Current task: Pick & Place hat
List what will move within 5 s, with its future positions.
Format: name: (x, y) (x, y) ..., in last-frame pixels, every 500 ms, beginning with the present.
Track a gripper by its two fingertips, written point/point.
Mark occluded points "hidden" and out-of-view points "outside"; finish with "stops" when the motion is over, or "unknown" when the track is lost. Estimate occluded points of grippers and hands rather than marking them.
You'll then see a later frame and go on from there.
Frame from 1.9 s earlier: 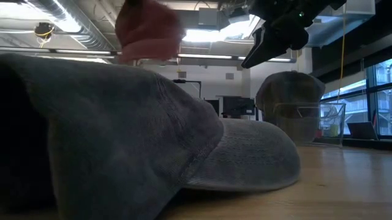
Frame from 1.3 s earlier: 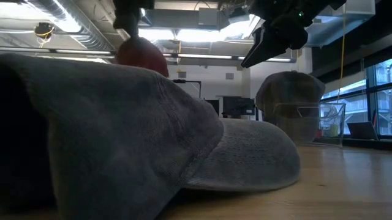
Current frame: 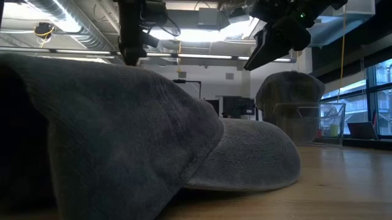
gray baseball cap: (126, 142) (126, 142) (126, 142) (126, 142) (126, 142) (126, 142) (126, 142) (126, 142) (120, 143) (146, 135) (194, 118)
robot's left gripper: (131, 72)/(131, 72) (126, 62)/(128, 66) (127, 45)/(131, 45) (142, 32)/(142, 20) (146, 64)/(135, 45) (151, 64)/(133, 38) (136, 64)/(105, 30) (130, 82)/(114, 66) (130, 137)/(117, 143) (138, 139)/(137, 140) (197, 63)/(197, 64)
robot's right gripper: (249, 70)/(246, 69) (249, 70)/(246, 69) (249, 70)/(246, 69) (257, 56)/(250, 62) (255, 78)/(246, 84) (242, 87)/(233, 89) (243, 85)/(235, 88) (244, 85)/(236, 88) (244, 85)/(235, 88) (245, 85)/(239, 90) (233, 39)/(228, 54)

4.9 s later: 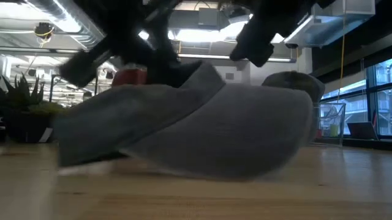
gray baseball cap: (190, 123) (213, 98) (235, 73) (236, 73) (236, 75) (241, 27) (245, 6) (244, 4) (237, 7) (229, 11) (231, 19)
robot's left gripper: (185, 81)/(184, 81) (215, 36)/(215, 36) (215, 28)/(214, 29) (217, 26)/(214, 31) (197, 1)/(188, 17) (160, 29)/(156, 27) (169, 14)/(164, 7) (170, 18)/(168, 13) outside outside outside
robot's right gripper: (239, 44)/(233, 59) (221, 40)/(219, 54) (239, 20)/(231, 40) (237, 31)/(236, 35) (244, 37)/(243, 40) outside outside outside outside outside outside

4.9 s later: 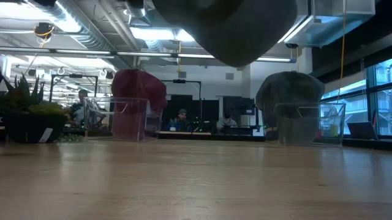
gray baseball cap: (228, 12) (239, 46) (250, 62) (261, 67) (266, 57) (270, 37) (283, 40) (293, 60) (296, 81) (297, 99) (298, 102)
robot's left gripper: outside outside (254, 13)/(254, 13) (259, 12)/(259, 12) (260, 7)/(260, 7) (241, 6)/(243, 5) (197, 8)/(197, 5) (193, 17)/(193, 14) stops
robot's right gripper: outside (280, 10)/(274, 20) outside/(269, 5) (279, 17)/(268, 24) (278, 28)/(277, 28) (280, 1)/(279, 2) (290, 15)/(290, 15) (303, 28)/(303, 27) (297, 54)/(297, 53) (304, 74)/(304, 73) (302, 77)/(302, 76)

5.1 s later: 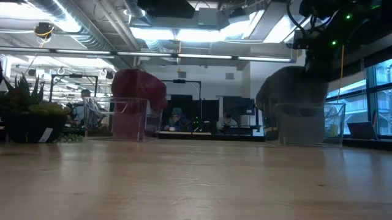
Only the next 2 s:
robot's left gripper: (193, 16)/(194, 13) (184, 26)/(185, 23) (135, 15)/(135, 10) (103, 33)/(100, 26) (101, 41)/(97, 34)
robot's right gripper: (301, 78)/(302, 75) (300, 71)/(303, 64) (304, 20)/(294, 32) (318, 48)/(302, 60) (330, 40)/(311, 54)

